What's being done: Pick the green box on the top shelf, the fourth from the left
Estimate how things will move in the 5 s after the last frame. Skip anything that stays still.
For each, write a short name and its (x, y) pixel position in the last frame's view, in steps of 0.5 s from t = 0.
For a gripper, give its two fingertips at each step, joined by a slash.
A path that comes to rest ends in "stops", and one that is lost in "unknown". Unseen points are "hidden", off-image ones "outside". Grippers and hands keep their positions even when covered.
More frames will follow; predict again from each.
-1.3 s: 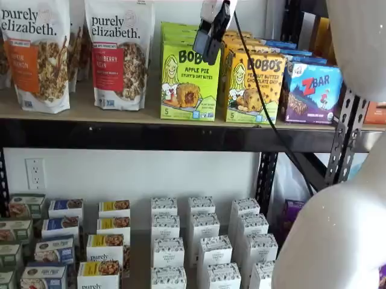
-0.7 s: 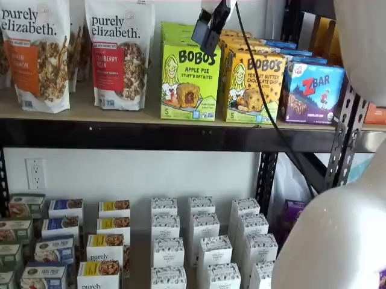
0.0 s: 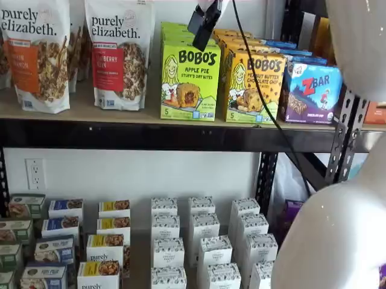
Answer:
robot gripper: (198, 49)/(192, 31) (204, 53)/(196, 36) (208, 60)/(200, 43) (209, 65)/(201, 45) (209, 68)/(202, 47) (208, 71)/(202, 50) (206, 71)/(202, 53) stops

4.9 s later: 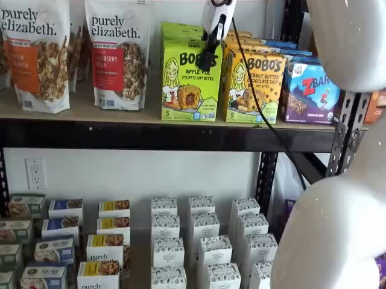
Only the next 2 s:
green Bobo's apple pie box: (191, 81) (192, 77) (198, 74) (212, 79) (223, 85)
robot gripper: (204, 70)/(201, 55) (205, 65)/(202, 51) (212, 61)/(208, 47) (227, 65)/(223, 51) (238, 70)/(233, 55)

